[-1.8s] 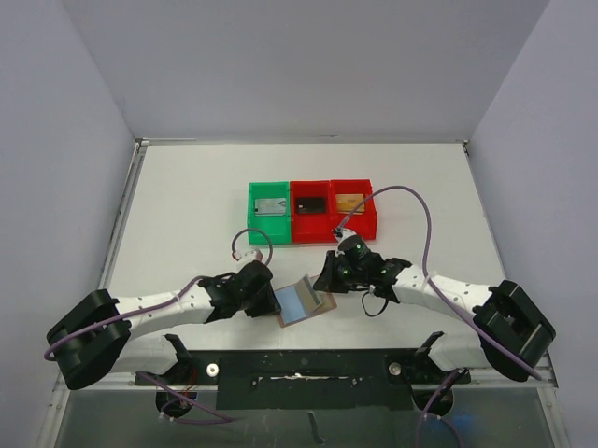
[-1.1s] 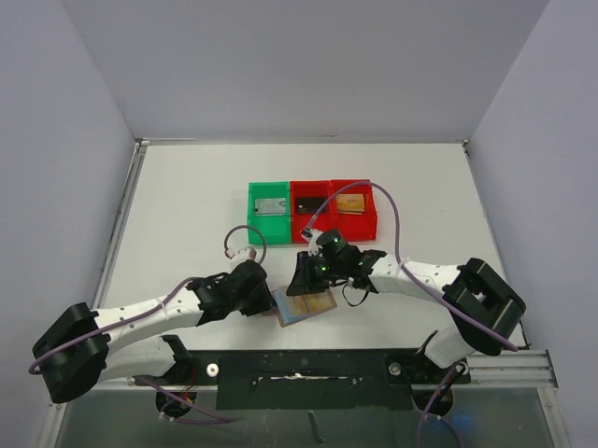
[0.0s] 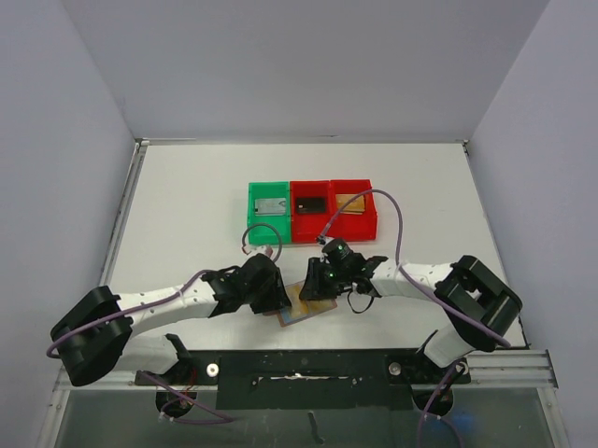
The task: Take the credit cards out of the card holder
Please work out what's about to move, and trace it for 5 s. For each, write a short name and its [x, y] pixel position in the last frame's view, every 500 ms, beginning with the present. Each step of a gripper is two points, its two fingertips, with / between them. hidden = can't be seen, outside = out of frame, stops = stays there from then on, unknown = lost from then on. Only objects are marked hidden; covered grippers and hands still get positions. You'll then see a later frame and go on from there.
gold credit card: [295, 301] [296, 301] [302, 298] [304, 298] [304, 298] [303, 298] [302, 298] [304, 297] [308, 295] [308, 294] [315, 287]
robot's left gripper: [281, 307]/[290, 305] [281, 309]/[286, 308] [281, 309]/[286, 307] [280, 303]/[289, 300] [295, 299]/[299, 297] [291, 302]/[293, 301] [291, 302]/[293, 301] [289, 302]/[291, 302] [289, 302]/[291, 302] [287, 302]/[289, 302] [280, 303]/[282, 302]
robot's right gripper: [300, 297]/[306, 298] [302, 300]/[302, 300] [310, 297]/[310, 297] [312, 297]/[312, 297] [311, 297]/[311, 297] [309, 296]/[311, 298] [306, 299]/[306, 299] [308, 297]/[308, 297] [309, 295]/[312, 297] [310, 295]/[310, 295] [320, 286]/[320, 286]

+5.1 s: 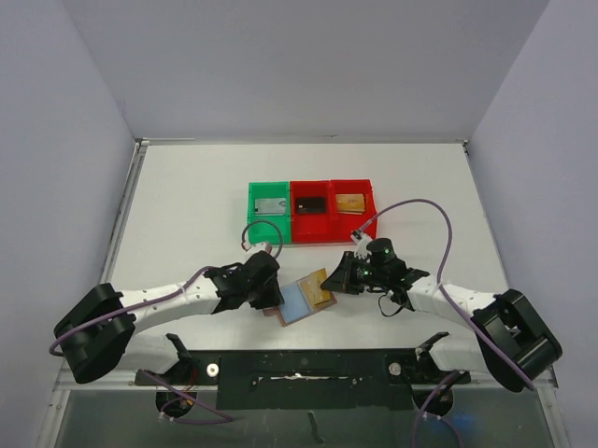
gold credit card: [316, 287] [336, 275] [352, 263] [375, 234] [410, 207] [375, 193] [364, 191] [352, 200] [351, 202] [350, 204] hidden
robot's left gripper: [280, 302]/[283, 301] [310, 289]/[316, 288] [296, 303]/[301, 302] [284, 293]/[293, 291] [224, 259]/[247, 251] [201, 247]/[228, 240] [192, 242]/[219, 237] stops
robot's right gripper: [322, 286]/[322, 286] [337, 276]/[337, 276] [353, 266]/[353, 266] [375, 237]/[375, 237] [412, 209]/[412, 209] [377, 197]/[377, 197] [376, 196]/[376, 196] [366, 199]/[366, 199] [357, 198]/[357, 198] [350, 195]/[350, 195] [349, 198]/[350, 191]

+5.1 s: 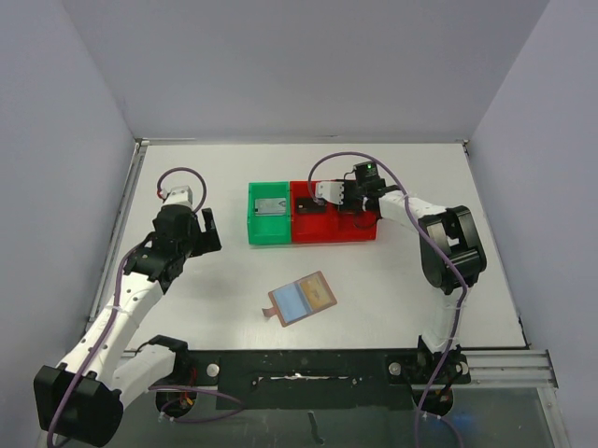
robot's left gripper: [189, 242]/[216, 236] [189, 242]/[216, 236] [191, 243]/[218, 238] [197, 244]/[225, 239] [233, 251]/[254, 244] [275, 277]/[291, 270] [283, 282]/[297, 273] [290, 287]/[303, 280] [298, 296]/[308, 290] stops
robot's right gripper: [349, 199]/[350, 191] [350, 205]/[351, 195] [349, 206]/[351, 192] [352, 175]/[366, 157] [341, 224]/[364, 220] [324, 252]/[341, 258] [321, 278]/[326, 279] [323, 286]/[325, 287] [322, 289]/[323, 290] [320, 290]/[321, 291] [317, 293]/[318, 294]

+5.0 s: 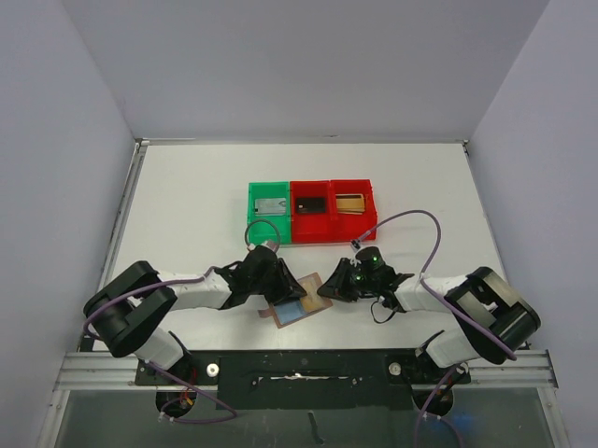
gold credit card: [310, 295] [308, 296] [305, 297] [305, 297] [301, 298] [298, 301] stops
robot's left gripper: [301, 297]/[306, 293] [301, 297]/[303, 295] [295, 300]/[300, 296] [297, 299]/[297, 298] [296, 298]/[296, 298] [288, 305]/[288, 305] stops
robot's right gripper: [317, 293]/[319, 293] [316, 293]/[317, 294] [314, 294]/[315, 294] [314, 294]/[315, 294] [313, 294]/[314, 294] [312, 294]/[313, 294] [309, 297]/[313, 298] [297, 302]/[300, 303] stops

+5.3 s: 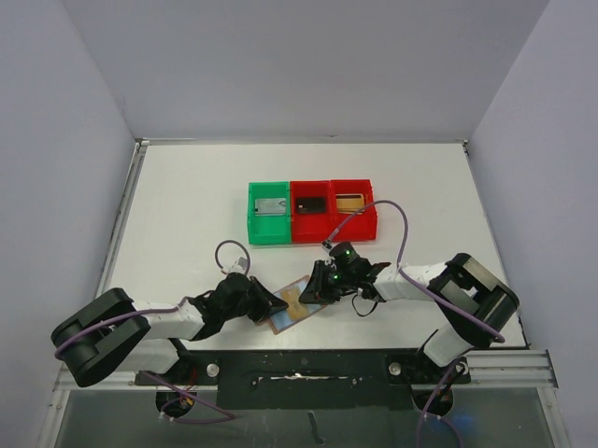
brown card holder with blue sleeves: [293, 304] [293, 305] [292, 305] [292, 305] [292, 305] [292, 305] [292, 305] [292, 305] [292, 305] [302, 300] [315, 293]
gold credit card: [294, 303] [293, 305] [293, 305] [293, 304] [290, 306] [287, 308] [287, 308] [287, 308] [287, 308] [282, 307] [275, 304]
robot's left gripper: [288, 305]/[288, 305] [284, 306]/[284, 306] [282, 307]/[283, 307] [283, 308]/[285, 306] [285, 306]/[285, 306] [279, 310]/[279, 310] [280, 309]/[280, 309] [280, 310]/[280, 310] [284, 307]/[286, 305] [280, 299]/[280, 299] [273, 301]/[273, 301]
robot's right gripper: [300, 300]/[302, 301] [302, 298]/[304, 299] [302, 298]/[304, 299] [302, 298]/[304, 299] [302, 298]/[304, 299] [303, 298]/[306, 299] [297, 302]/[301, 302] [292, 303]/[296, 304] [292, 303]/[296, 304] [296, 300]/[299, 301] [318, 274]/[324, 275]

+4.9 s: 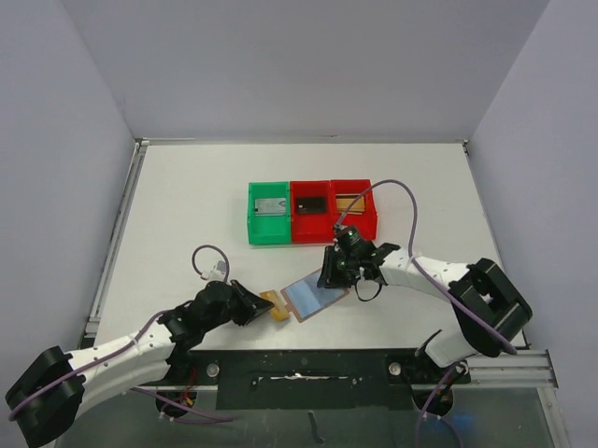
gold credit card: [275, 305] [277, 301] [279, 296] [282, 292] [286, 286] [297, 268] [306, 268] [309, 268] stops
robot's left gripper: [273, 304]/[273, 304] [275, 297]/[275, 297] [277, 293]/[277, 293] [280, 291]/[280, 291] [284, 284]/[284, 284] [297, 265]/[297, 265] [305, 267]/[305, 267] [307, 267]/[307, 267] [306, 271]/[306, 271] [307, 272]/[307, 272] [280, 264]/[293, 265]
robot's right gripper: [317, 285]/[322, 286] [306, 276]/[311, 277] [325, 283]/[329, 284] [308, 285]/[313, 286] [307, 262]/[327, 264] [328, 245]/[343, 246] [313, 264]/[317, 261] [310, 270]/[310, 268] [316, 272]/[316, 270] [314, 272]/[314, 272] [330, 235]/[330, 235]

